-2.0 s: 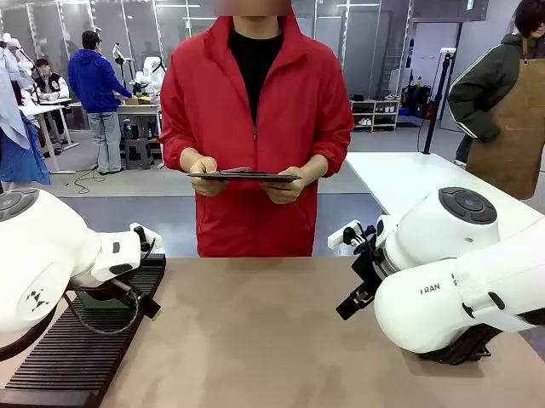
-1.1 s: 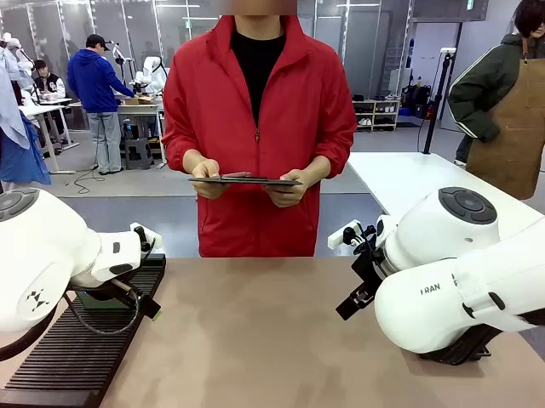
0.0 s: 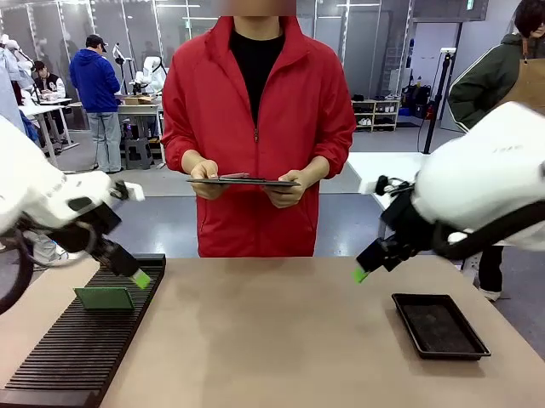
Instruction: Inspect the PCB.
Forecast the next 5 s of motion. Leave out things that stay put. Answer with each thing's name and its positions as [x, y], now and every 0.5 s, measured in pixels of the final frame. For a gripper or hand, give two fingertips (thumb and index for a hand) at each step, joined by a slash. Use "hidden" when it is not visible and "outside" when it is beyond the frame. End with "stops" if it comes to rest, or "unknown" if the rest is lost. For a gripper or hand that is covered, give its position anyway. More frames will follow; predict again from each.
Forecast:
left gripper: [146, 285]/[145, 282] outside outside outside outside outside [62, 288]/[62, 285] [69, 291]/[71, 287] [76, 295]/[81, 288] [71, 303]/[87, 281] [72, 310]/[94, 280]

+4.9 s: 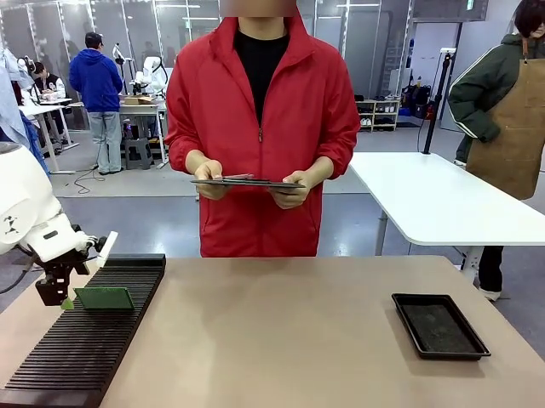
green circuit board: [104, 298] [104, 298] [104, 298] [104, 298] [99, 272] [95, 254] [101, 257] [117, 253] [152, 239] [169, 226] [174, 222]
left gripper: [70, 309]/[93, 279] [78, 312]/[96, 287] [84, 309]/[92, 295] [88, 303]/[89, 300] [81, 278]/[82, 275] [83, 272]/[82, 274] [91, 276]/[90, 277] [111, 270]/[110, 273] [149, 249]/[148, 253] [168, 231]/[167, 235] [173, 225]/[172, 229]

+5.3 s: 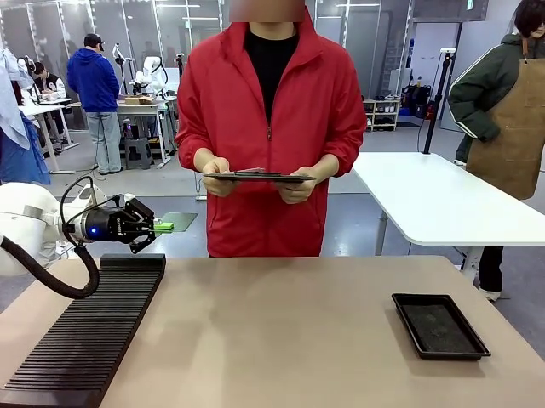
green circuit board: [174, 222] [174, 222] [174, 222] [174, 222] [174, 222] [174, 221] [175, 216] [187, 202] [211, 169] [260, 143] [271, 143]
black clipboard with paper: [260, 177] [273, 176] [286, 175] [292, 174] [289, 174] [287, 176] [281, 186] [281, 192] [280, 192] [276, 183] [276, 182]
red pen: [249, 170] [261, 169] [273, 169] [278, 169] [273, 169] [270, 171] [262, 182] [263, 190] [261, 191] [258, 179] [259, 178]
left gripper: [173, 225]/[172, 229] [173, 225]/[172, 229] [173, 225]/[172, 229] [173, 225]/[172, 229] [173, 225]/[172, 229] [173, 225]/[172, 230] [171, 220]/[172, 235] [167, 211]/[170, 243] [164, 207]/[168, 246] [164, 207]/[168, 246] [133, 218]/[138, 259]
hand on the left: [224, 172]/[236, 182] [207, 181]/[215, 192] [191, 191]/[193, 202] [178, 202]/[181, 210] [173, 213]/[182, 214] [173, 213]/[182, 214] [175, 208]/[184, 209] [186, 196]/[193, 198] [209, 163]/[212, 171] [243, 157]/[247, 144] [251, 156]/[253, 145]
hand on the right: [290, 173]/[277, 184] [301, 172]/[286, 182] [311, 170]/[295, 180] [313, 168]/[297, 179] [307, 166]/[291, 178] [307, 168]/[294, 181] [304, 178]/[301, 191] [306, 181]/[305, 198] [304, 181]/[303, 198] [302, 176]/[299, 190] [303, 176]/[300, 190]

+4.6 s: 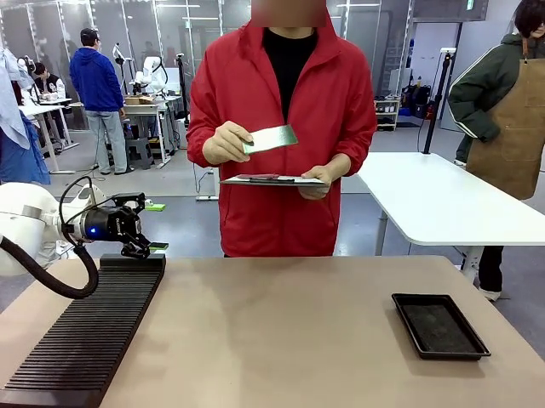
green circuit board: [269, 139] [272, 144] [275, 148] [278, 151] [311, 157] [335, 152] [339, 172] [333, 184] [345, 184] [346, 182] [348, 180]
black clipboard with paper: [275, 181] [276, 182] [276, 183] [278, 184] [295, 188] [311, 191] [315, 198] [298, 201] [302, 203] [306, 201] [309, 199]
red pen: [258, 177] [259, 178] [260, 180] [262, 181] [279, 185] [294, 189] [295, 196] [278, 200] [282, 201] [286, 199] [290, 197]
left gripper: [164, 207]/[168, 246] [125, 221]/[130, 262] [86, 234]/[93, 278] [30, 252]/[39, 300] outside outside outside outside outside outside outside
hand on the left: [249, 158]/[252, 140] [252, 155]/[254, 147] [255, 152]/[255, 153] [261, 150]/[259, 158] [295, 153]/[294, 162] [317, 150]/[320, 157] [324, 166]/[321, 177] [315, 181]/[310, 193] [326, 182]/[324, 190] [328, 180]/[326, 188] [329, 178]/[327, 187]
hand on the right: [302, 175]/[299, 189] [303, 176]/[300, 190] [304, 177]/[301, 191] [306, 177]/[303, 192] [318, 180]/[315, 196] [329, 183]/[325, 199] [331, 187]/[324, 205] [318, 188]/[314, 207] [325, 190]/[319, 209] [328, 190]/[322, 208] [330, 189]/[325, 207]

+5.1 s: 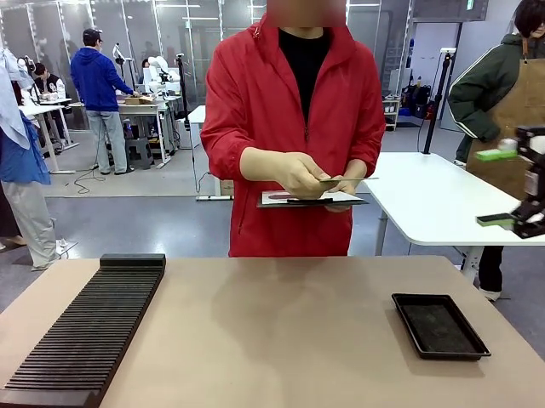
black clipboard with paper: [310, 199] [310, 199] [310, 199] [310, 198] [311, 198] [311, 197] [310, 197] [309, 196] [307, 197] [301, 200] [297, 202]
red pen: [291, 196] [290, 196] [291, 196] [292, 196] [292, 195] [292, 195] [291, 195] [290, 195] [287, 196] [282, 199] [277, 202]
right gripper: [477, 156]/[479, 221] [412, 146]/[420, 207] [357, 147]/[364, 207] [347, 156]/[352, 199] [336, 164]/[339, 192] [330, 170]/[332, 187] [330, 173]/[332, 184] stops
hand on the left: [330, 178]/[328, 186] [328, 178]/[326, 186] [330, 178]/[329, 186] [328, 177]/[328, 185] [326, 176]/[327, 184] [325, 176]/[326, 184] [324, 175]/[325, 184] [323, 175]/[324, 184] [320, 166]/[327, 190] [311, 151]/[330, 200] [295, 149]/[321, 206]
hand on the right: [330, 189]/[325, 207] [330, 189]/[325, 207] [330, 189]/[325, 207] [330, 188]/[325, 206] [330, 187]/[324, 205] [329, 187]/[323, 205] [328, 187]/[323, 204] [327, 187]/[322, 204] [326, 187]/[320, 205] [320, 188]/[315, 207] [311, 189]/[308, 208]

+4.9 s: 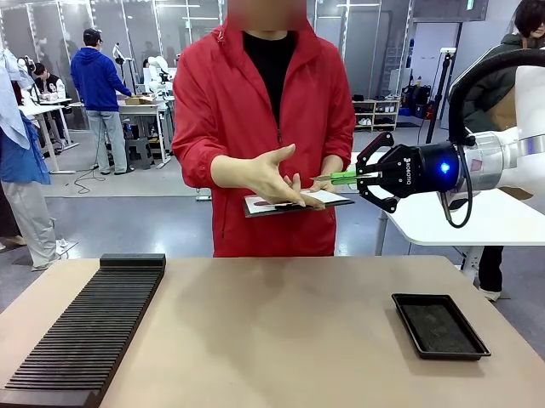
green circuit board: [344, 178] [344, 178] [390, 214] [425, 250] [442, 282] [441, 289] [440, 295] [438, 302] [433, 308] [428, 313] [431, 318]
black clipboard with paper: [296, 202] [299, 203] [300, 197] [299, 191] [294, 185] [288, 186] [283, 186] [273, 186] [256, 187] [257, 188] [266, 189]
red pen: [277, 202] [279, 203] [282, 196] [283, 189] [279, 181] [269, 167] [260, 153] [254, 148] [254, 158] [261, 163] [267, 164]
right gripper: [330, 176]/[332, 181] [330, 176]/[332, 181] [384, 216]/[385, 221] [424, 257]/[426, 262] [442, 292]/[443, 297] [439, 301]/[441, 305] [437, 309]/[440, 313] [434, 317]/[437, 320] [429, 322]/[432, 325] [424, 321]/[428, 327] [418, 318]/[440, 338]
hand on the left: [295, 146]/[323, 207] [295, 161]/[315, 201] [286, 180]/[299, 193] [285, 187]/[293, 184] [292, 177]/[298, 175] [281, 162]/[286, 165] [270, 148]/[273, 154] [262, 144]/[265, 152] [259, 154]/[263, 164] [262, 158]/[267, 169] [267, 159]/[272, 170]
hand on the right: [311, 189]/[308, 207] [312, 190]/[309, 208] [319, 186]/[316, 203] [323, 182]/[318, 196] [323, 178]/[313, 188] [316, 179]/[309, 191] [310, 180]/[305, 194] [301, 180]/[297, 196] [288, 181]/[285, 194] [289, 181]/[287, 195] [296, 182]/[295, 196]

